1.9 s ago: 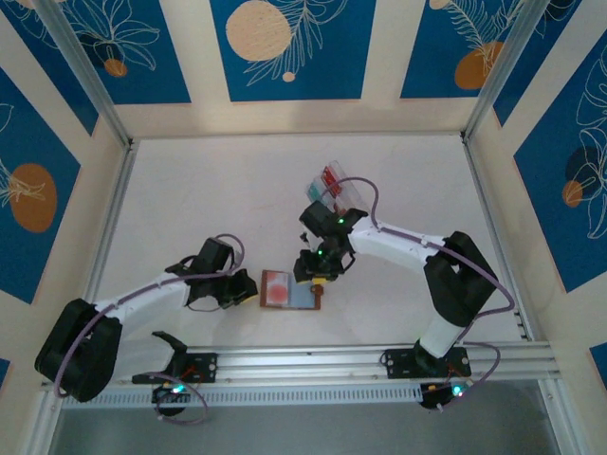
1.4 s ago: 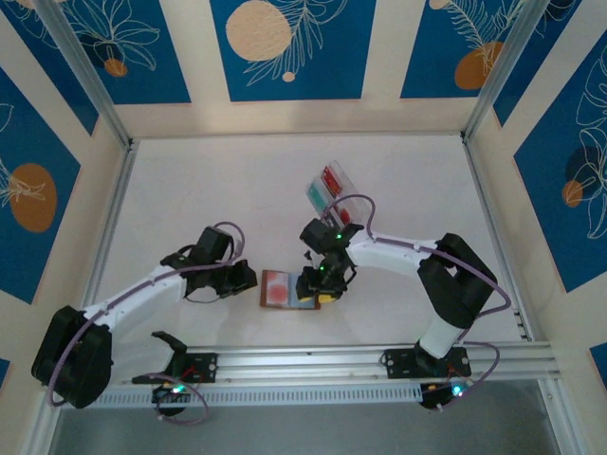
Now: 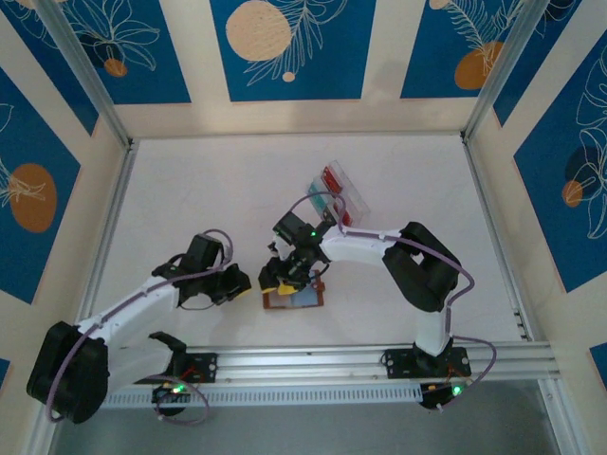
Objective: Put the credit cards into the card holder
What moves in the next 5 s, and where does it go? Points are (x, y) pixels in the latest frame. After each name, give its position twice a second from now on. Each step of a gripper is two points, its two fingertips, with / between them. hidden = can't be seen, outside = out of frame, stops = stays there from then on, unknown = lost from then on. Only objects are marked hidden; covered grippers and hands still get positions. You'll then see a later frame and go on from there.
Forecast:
white card with red circle: (343, 214) (343, 214) hidden hidden (343, 214) (346, 212) (350, 209) (352, 208) (353, 207) (354, 205) (350, 200)
robot's left gripper: (249, 288)/(250, 287) (258, 275)/(260, 274) (282, 273)/(284, 272) (274, 288)/(276, 287) stops
robot's right gripper: (263, 291)/(279, 292) (272, 279)/(288, 280) (325, 232)/(343, 235) (343, 203)/(359, 202) (340, 206)/(356, 201) (346, 207)/(360, 200) (351, 203)/(359, 198) (353, 201)/(357, 199) (354, 198)/(355, 197) (353, 195)/(353, 195) (353, 190)/(353, 190)

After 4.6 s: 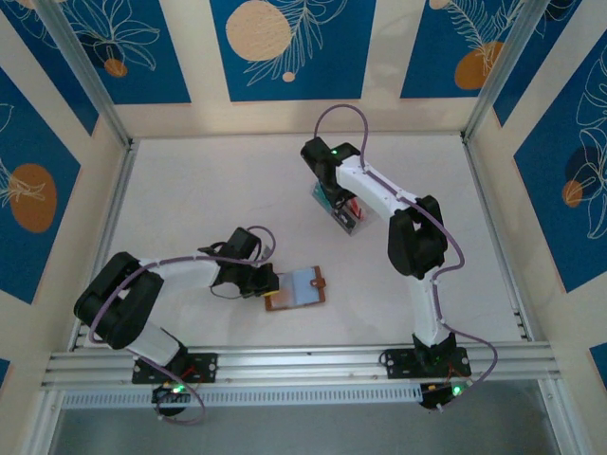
white card with red circle: (354, 205) (349, 199) (333, 234) (316, 266) (302, 285) (298, 289) (296, 291) (300, 290) (308, 285) (304, 282) (297, 280)
robot's right gripper: (353, 193)/(353, 193) (353, 189)/(353, 189) (343, 197)/(343, 197) (315, 259)/(315, 258) (303, 276)/(303, 276) (298, 280)/(299, 280) (295, 288)/(300, 288) (302, 286)/(303, 286) (309, 280)/(309, 280) (308, 277)/(308, 277) (298, 275)/(298, 275)

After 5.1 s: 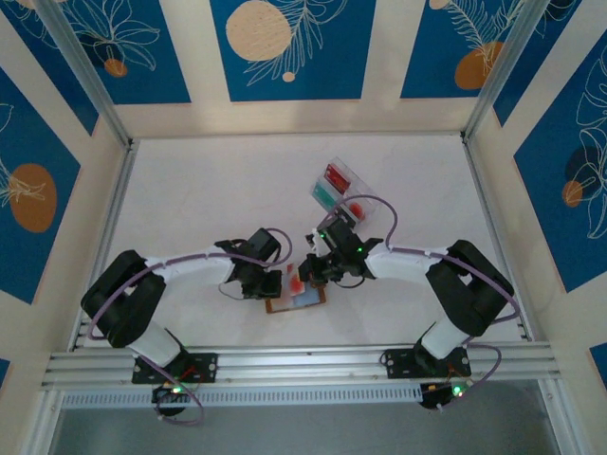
white card with red circle: (296, 280) (294, 280) (292, 283) (289, 288) (283, 292) stops
robot's left gripper: (276, 297)/(277, 297) (276, 297)/(277, 297) (276, 297)/(277, 297) (276, 297)/(277, 297) (272, 298)/(273, 298) (270, 280)/(273, 280) (267, 293)/(269, 292) stops
robot's right gripper: (300, 277)/(300, 277) (298, 279)/(298, 279) (298, 284)/(298, 284) (298, 290)/(298, 290) (285, 291)/(286, 291) (282, 289)/(292, 291) (286, 292)/(296, 292) (280, 294)/(292, 294) (275, 298)/(292, 296) (276, 296)/(295, 293) (278, 292)/(297, 288)

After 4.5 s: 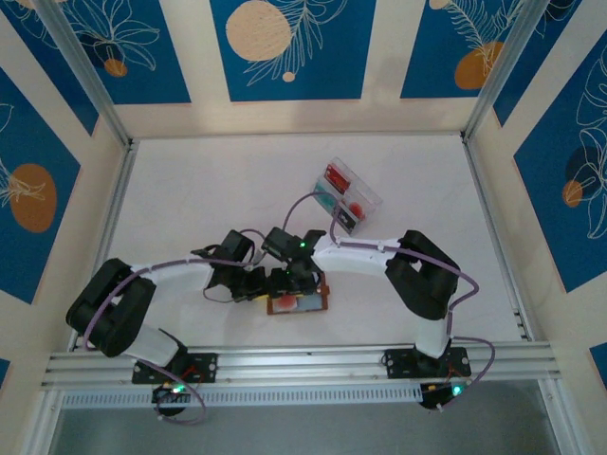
robot's left gripper: (269, 295)/(270, 294) (270, 294)/(271, 294) (270, 295)/(271, 294) (270, 294)/(271, 294) (270, 294)/(271, 294) (270, 295)/(271, 294) (271, 294)/(271, 294) (271, 294)/(272, 294) (268, 295)/(271, 294) (262, 292)/(265, 290) (259, 287)/(262, 286)
robot's right gripper: (276, 296)/(295, 294) (278, 292)/(297, 288) (277, 294)/(295, 290) (287, 282)/(299, 280) (308, 280)/(317, 277) (308, 282)/(312, 280) (310, 280)/(310, 280) (285, 281)/(285, 281) (273, 287)/(286, 287) (268, 274)/(280, 274) (287, 292)/(288, 292)

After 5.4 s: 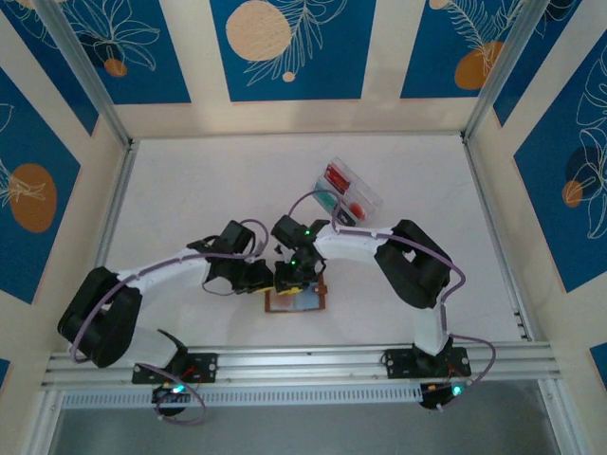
clear acrylic card stand: (346, 195) (346, 195) (346, 195) (347, 195) (349, 194) (350, 193) (351, 190) (352, 187) stops
white card with red circle: (354, 206) (354, 206) (354, 206) (356, 205) (358, 204) (360, 204) (361, 201) (362, 197) (363, 193) (360, 187) hidden
robot's right gripper: (280, 292)/(288, 292) (280, 292)/(284, 292) (287, 267)/(293, 267) (345, 216)/(361, 217) (356, 204)/(373, 199) (359, 201)/(371, 195) (364, 192)/(369, 189) (366, 192)/(366, 192) (361, 189)/(361, 189) (362, 178)/(362, 178) (339, 203)/(339, 203)

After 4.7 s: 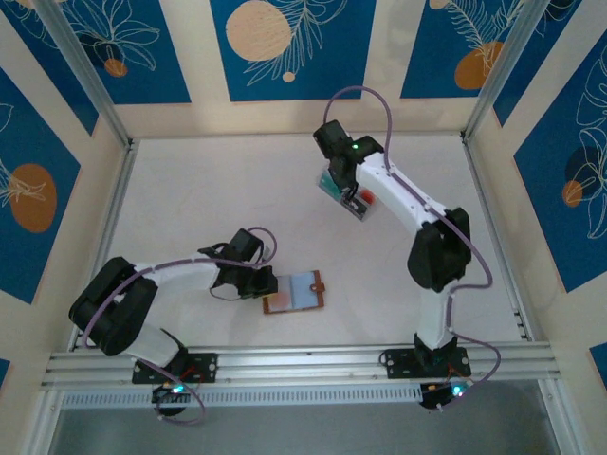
white card with red circle: hidden (315, 269) (304, 278) (295, 282) (295, 282) (296, 284) (297, 286) (295, 287) (289, 287) stops
robot's right gripper: (358, 173)/(358, 173) (331, 242)/(331, 242) (310, 277)/(310, 277) (301, 280)/(301, 280) (303, 280)/(303, 280) (306, 283)/(306, 283) (307, 286)/(308, 286) (306, 285)/(306, 285) (298, 284)/(298, 284) stops

